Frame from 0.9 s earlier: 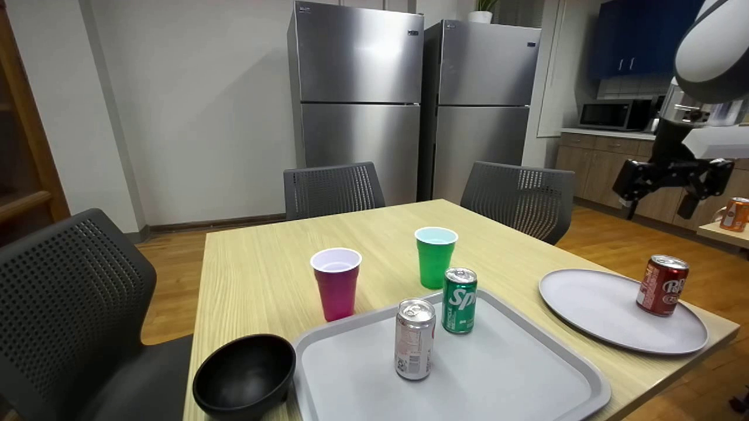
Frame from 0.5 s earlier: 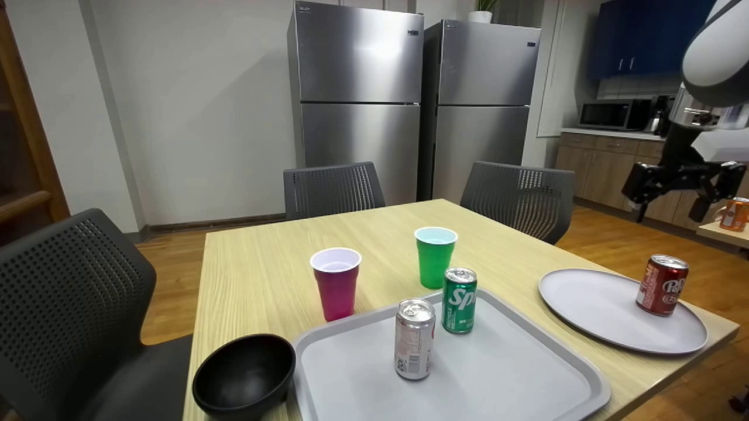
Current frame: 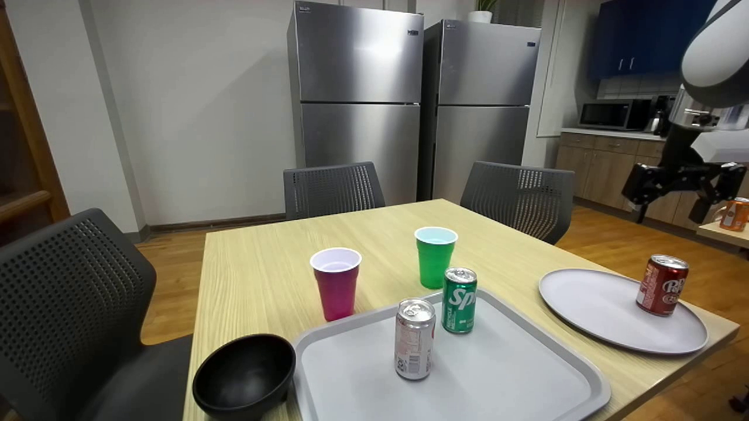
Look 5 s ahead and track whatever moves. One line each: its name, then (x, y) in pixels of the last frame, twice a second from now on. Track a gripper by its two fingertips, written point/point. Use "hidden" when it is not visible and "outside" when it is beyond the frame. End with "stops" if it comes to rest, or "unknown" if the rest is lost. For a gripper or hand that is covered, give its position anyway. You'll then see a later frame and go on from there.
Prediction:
red Dr Pepper can: (662, 285) (662, 285) (662, 285) (662, 285) (662, 285) (662, 285) (662, 285) (662, 285) (656, 279) (649, 268) (635, 263)
gripper: (692, 219)/(639, 222) (717, 236)/(659, 236) (728, 251)/(667, 249) (718, 258)/(658, 254) (705, 264)/(646, 259) (701, 268)/(643, 263) (700, 274)/(646, 270) (688, 277)/(650, 274) (680, 271)/(643, 269) (676, 256)/(640, 256) (666, 253)/(631, 253)

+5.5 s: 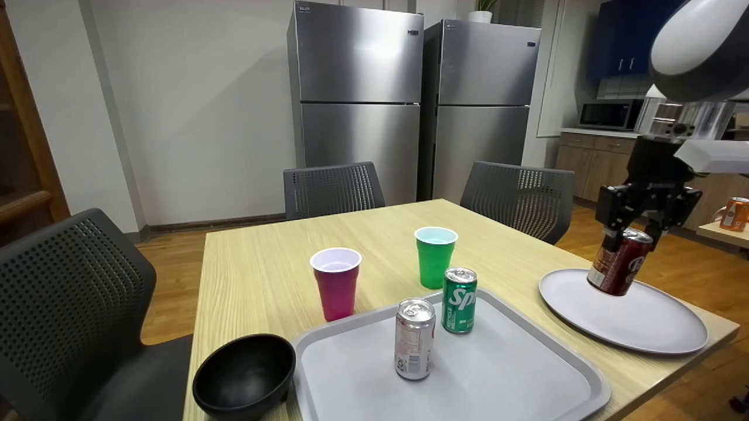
red Dr Pepper can: (620, 262) (586, 265) (552, 274) (535, 293) (517, 315) (501, 337) (507, 341) stops
gripper: (644, 248)/(613, 250) (608, 249)/(580, 253) (571, 255)/(547, 263) (548, 268)/(527, 280) (533, 293)/(513, 309) (517, 313)/(495, 331) (522, 317)/(499, 337) (527, 307)/(494, 337) (526, 283)/(489, 308) (534, 255)/(495, 272) (555, 215)/(513, 226)

